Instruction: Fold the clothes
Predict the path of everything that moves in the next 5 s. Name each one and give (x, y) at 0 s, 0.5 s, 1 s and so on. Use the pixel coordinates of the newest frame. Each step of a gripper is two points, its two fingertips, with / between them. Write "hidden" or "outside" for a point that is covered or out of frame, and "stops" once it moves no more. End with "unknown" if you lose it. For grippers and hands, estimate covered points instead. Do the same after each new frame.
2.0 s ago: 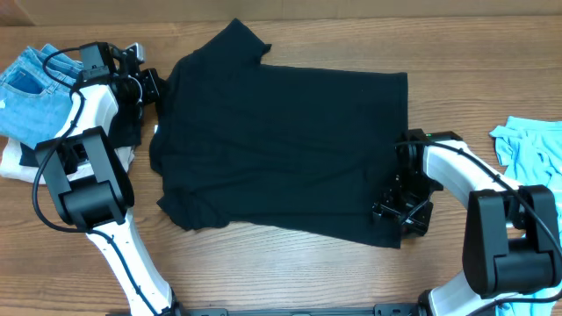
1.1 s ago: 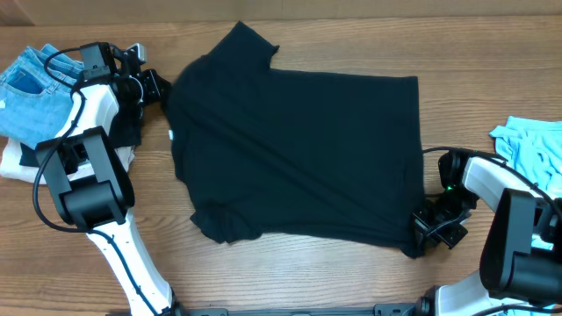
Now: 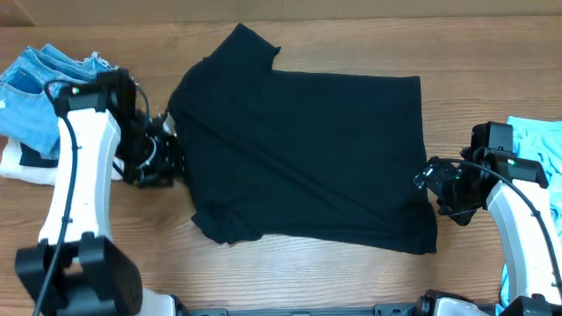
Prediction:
black t-shirt: (295, 151) (295, 151) (295, 151) (292, 154) (286, 160) (286, 160) (286, 160) (286, 159) (287, 155) stops
robot's left gripper: (173, 183)/(191, 177) (214, 232)/(214, 232) (154, 202)/(181, 181) (197, 206)/(197, 206) (163, 223)/(185, 208) (179, 202)/(206, 192) (187, 229)/(207, 214) (195, 209)/(195, 208) (192, 193)/(192, 193) stops
robot's right gripper: (413, 183)/(442, 208) (413, 182)/(442, 206) (409, 179)/(439, 204) (409, 179)/(439, 204) (407, 184)/(440, 211) (406, 184)/(440, 210) (406, 184)/(440, 211) (406, 185)/(440, 212) (393, 235)/(417, 260) (388, 253)/(407, 283) (394, 251)/(415, 289)

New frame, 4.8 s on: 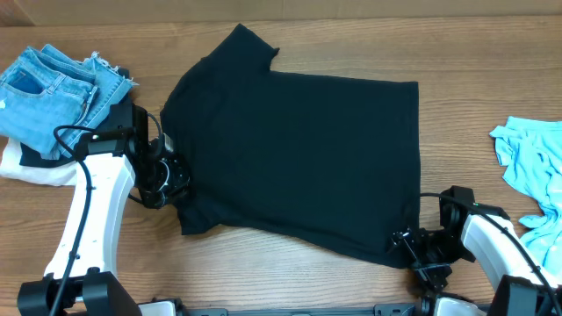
black t-shirt: (287, 153) (289, 154) (288, 150) (285, 141) stops
robot's left gripper: (192, 191)/(192, 191) (192, 191)/(192, 191) (192, 192)/(192, 192) (182, 146)/(182, 146) (171, 152)/(190, 148) (162, 132)/(184, 128) (138, 176)/(173, 161) (197, 190)/(217, 182) (194, 173)/(219, 162) (187, 209)/(189, 209) (171, 186)/(198, 180)
robot's right gripper: (387, 254)/(410, 289) (403, 255)/(413, 277) (402, 239)/(403, 239) (414, 179)/(417, 185) (386, 177)/(400, 192) (387, 148)/(389, 150) (355, 166)/(371, 177) (334, 177)/(352, 183) stops

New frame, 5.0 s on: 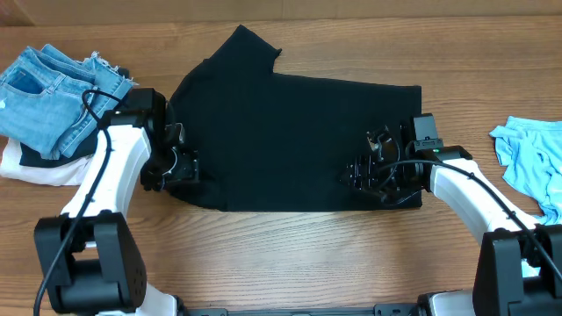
black t-shirt: (284, 137) (282, 138) (280, 139) (278, 140) (276, 141) stops
robot's left gripper: (171, 186)/(198, 180) (168, 204)/(168, 204) (153, 209)/(175, 203) (183, 198)/(183, 198) (128, 205)/(141, 201) (118, 201)/(142, 173) (159, 210)/(168, 196) (122, 162)/(139, 148) (155, 223)/(175, 197) (154, 156)/(154, 156) (132, 184)/(151, 169)
robot's right gripper: (336, 179)/(355, 185) (349, 187)/(369, 195) (374, 200)/(374, 201) stops

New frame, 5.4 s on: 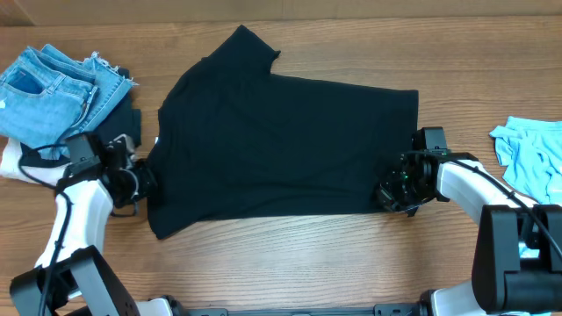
black t-shirt: (273, 143) (273, 143) (273, 143) (274, 140) (275, 139) (275, 139) (276, 139) (282, 136) (288, 133) (292, 133) (297, 131)
robot's left gripper: (149, 184)/(160, 177) (150, 186)/(171, 176) (147, 182)/(160, 175) (154, 134)/(154, 134) (187, 107)/(187, 106) (141, 169)/(174, 154) (175, 182)/(175, 182) (137, 182)/(163, 170) (140, 153)/(167, 140) (163, 147)/(190, 137) (162, 142)/(189, 133)
robot's right gripper: (373, 200)/(374, 200) (373, 200)/(374, 200) (373, 200)/(374, 200) (373, 200)/(374, 200) (373, 200)/(374, 200) (374, 200)/(374, 200) (373, 200)/(374, 200) (374, 200)/(374, 200) (408, 136)/(421, 148) (397, 142)/(398, 143) (432, 127)/(432, 127)

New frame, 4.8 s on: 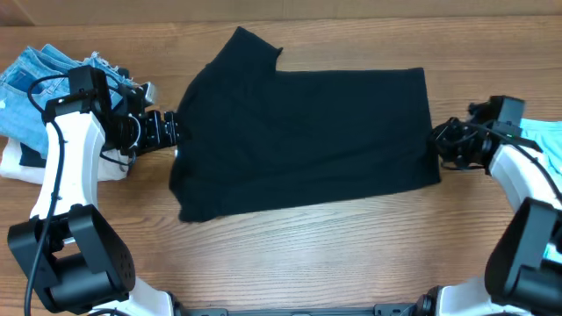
black t-shirt: (295, 133) (299, 130) (299, 129) (300, 136) (300, 143) (300, 150) (300, 150) (298, 152) (295, 155) (292, 159) (292, 159)
robot's left gripper: (162, 144)/(189, 134) (163, 149)/(190, 138) (193, 218)/(213, 205) (175, 200)/(176, 198) (147, 182)/(165, 166) (195, 63)/(223, 56) (201, 80)/(227, 71) (201, 80)/(227, 71) (201, 83)/(228, 74) (211, 77)/(239, 74) (241, 53)/(268, 63)
robot's right gripper: (426, 140)/(427, 140) (426, 122)/(443, 141) (422, 168)/(428, 175) (427, 218)/(427, 218) (432, 163)/(451, 181) (431, 83)/(447, 95) (424, 94)/(435, 102) (434, 95)/(434, 96) (425, 165)/(425, 165) (411, 166)/(430, 179) (406, 170)/(427, 186)

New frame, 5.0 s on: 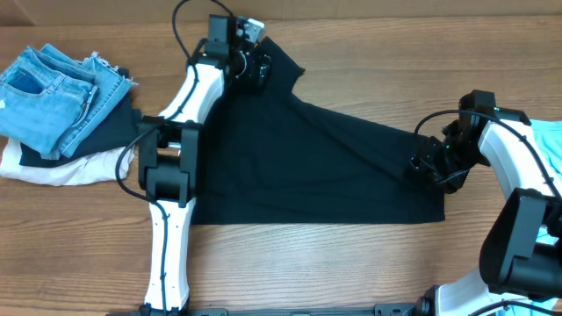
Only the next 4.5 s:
black t-shirt: (292, 159) (290, 157) (289, 156) (289, 157) (289, 159) (290, 161) (291, 163) (295, 164) (305, 166) (308, 166)
robot's left gripper: (241, 53)/(268, 63) (250, 69)/(250, 69) (220, 97)/(223, 98) (205, 33)/(240, 41) (229, 82)/(229, 82) (207, 105)/(210, 106) (204, 105)/(211, 106) (203, 105)/(211, 106) (204, 91)/(233, 93) (258, 102)/(269, 105)
robot's right gripper: (406, 170)/(427, 186) (406, 171)/(426, 186) (406, 170)/(427, 185) (406, 170)/(427, 185) (406, 170)/(427, 185) (405, 171)/(427, 186) (387, 168)/(400, 180) (422, 145)/(422, 145) (445, 140)/(445, 140) (444, 143)/(444, 143)

